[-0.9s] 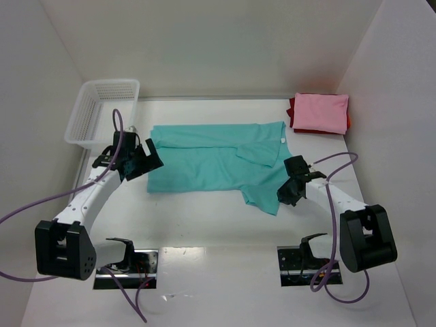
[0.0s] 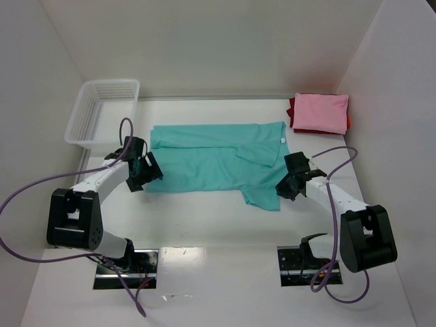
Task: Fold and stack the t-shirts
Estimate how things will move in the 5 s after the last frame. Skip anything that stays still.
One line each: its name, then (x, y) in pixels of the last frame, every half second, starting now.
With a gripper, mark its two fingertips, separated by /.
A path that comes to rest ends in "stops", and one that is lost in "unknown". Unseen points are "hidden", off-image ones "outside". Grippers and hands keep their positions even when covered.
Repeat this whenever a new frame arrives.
teal t-shirt: (221, 160) (221, 160) (221, 160) (221, 160) (221, 159) (220, 154) (219, 149) (218, 146) stops
robot's left gripper: (143, 189)/(160, 179) (147, 190)/(157, 184) (145, 192)/(158, 185) (151, 190)/(151, 190) (151, 184)/(151, 184) (151, 162)/(151, 162) (151, 150)/(151, 150) (150, 145)/(150, 145) (149, 137)/(149, 137) (150, 140)/(150, 140) (148, 136)/(152, 135)
robot's right gripper: (279, 193)/(279, 193) (278, 193)/(278, 193) (278, 191)/(278, 191) (278, 191)/(278, 191) (278, 186)/(278, 186) (283, 164)/(283, 164) (279, 147)/(279, 147) (277, 137)/(277, 137) (277, 131)/(277, 131) (275, 133)/(275, 133) (273, 136)/(275, 137)

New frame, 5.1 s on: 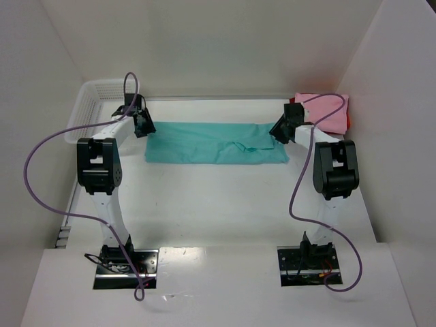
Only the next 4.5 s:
robot's left gripper: (147, 135)/(154, 132) (151, 120)/(167, 115) (200, 133)/(216, 134) (189, 142)/(208, 143) (183, 151)/(202, 152) (182, 151)/(201, 152) (182, 151)/(201, 152) (182, 151)/(201, 152) (182, 151)/(201, 152) (194, 151)/(214, 153)
robot's right gripper: (271, 134)/(277, 138) (273, 131)/(281, 138) (269, 141)/(277, 147) (256, 142)/(264, 147) (247, 145)/(252, 149) (248, 136)/(248, 136) (240, 117)/(245, 120) (258, 116)/(267, 121) (265, 140)/(273, 145) (260, 139)/(268, 144)

